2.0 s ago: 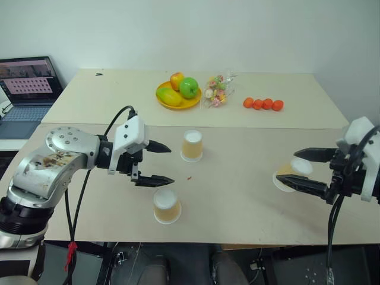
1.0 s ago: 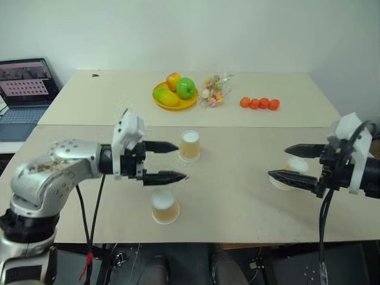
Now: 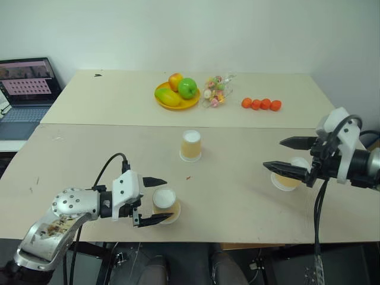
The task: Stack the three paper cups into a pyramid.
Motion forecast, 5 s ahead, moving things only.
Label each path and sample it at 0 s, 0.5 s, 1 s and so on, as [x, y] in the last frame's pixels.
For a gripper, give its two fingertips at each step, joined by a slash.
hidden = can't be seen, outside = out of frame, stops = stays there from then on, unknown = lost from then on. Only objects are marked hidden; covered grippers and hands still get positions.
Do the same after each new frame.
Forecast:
tan paper cup: [167, 205] [170, 198] [193, 182] [216, 173] [210, 174] stops
left gripper: [167, 182]/[174, 213] [171, 179]/[177, 201] [195, 163]/[200, 183] [221, 154]/[224, 174] [219, 153]/[219, 175] [215, 126]/[222, 152] [174, 103]/[190, 122] [168, 127]/[184, 144] [177, 138]/[191, 154] [190, 131]/[203, 147] [195, 130]/[205, 144]
right gripper: [279, 142]/[262, 163] [282, 141]/[265, 163] [292, 141]/[270, 162] [300, 142]/[275, 164] [303, 143]/[276, 163] [301, 140]/[275, 161] [292, 137]/[269, 157] [283, 137]/[262, 158] [286, 137]/[264, 159] [293, 137]/[269, 160] [297, 138]/[272, 160]

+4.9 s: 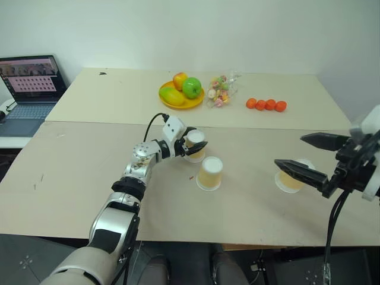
tan paper cup: [195, 146] [183, 154] [171, 162] [170, 166] [178, 169] [187, 172] [188, 173] [187, 173] stops
left gripper: [198, 129]/[208, 142] [186, 136]/[196, 150] [174, 143]/[184, 158] [173, 147]/[182, 161] [182, 151]/[190, 165] [191, 154]/[199, 168] [193, 138]/[203, 158] [193, 110]/[205, 137] [202, 113]/[207, 145] [207, 119]/[207, 153] [200, 121]/[201, 154]
right gripper: [300, 138]/[274, 160] [288, 137]/[265, 158] [276, 135]/[256, 157] [271, 132]/[252, 154] [280, 130]/[260, 153] [289, 128]/[268, 152] [297, 132]/[275, 154] [307, 137]/[284, 157] [326, 165]/[300, 176] [320, 173]/[294, 180] [309, 164]/[284, 172]

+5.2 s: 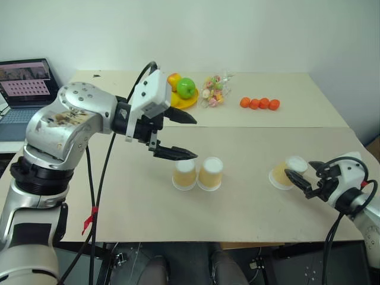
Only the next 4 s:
tan paper cup: [288, 173] [287, 165] [285, 140] [244, 121] [210, 137] [200, 141] [197, 148] stops
left gripper: [197, 123]/[198, 156] [183, 132]/[185, 164] [159, 152]/[162, 180] [156, 168]/[160, 195] [164, 164]/[168, 192] [164, 158]/[168, 185] [162, 152]/[167, 179] [163, 150]/[168, 176] [164, 150]/[170, 176]
right gripper: [308, 162]/[284, 170] [302, 153]/[283, 161] [298, 122]/[280, 135] [257, 98]/[240, 115] [218, 115]/[204, 135] [208, 120]/[194, 139] [205, 127]/[192, 146] [203, 124]/[190, 144] [199, 106]/[185, 126]

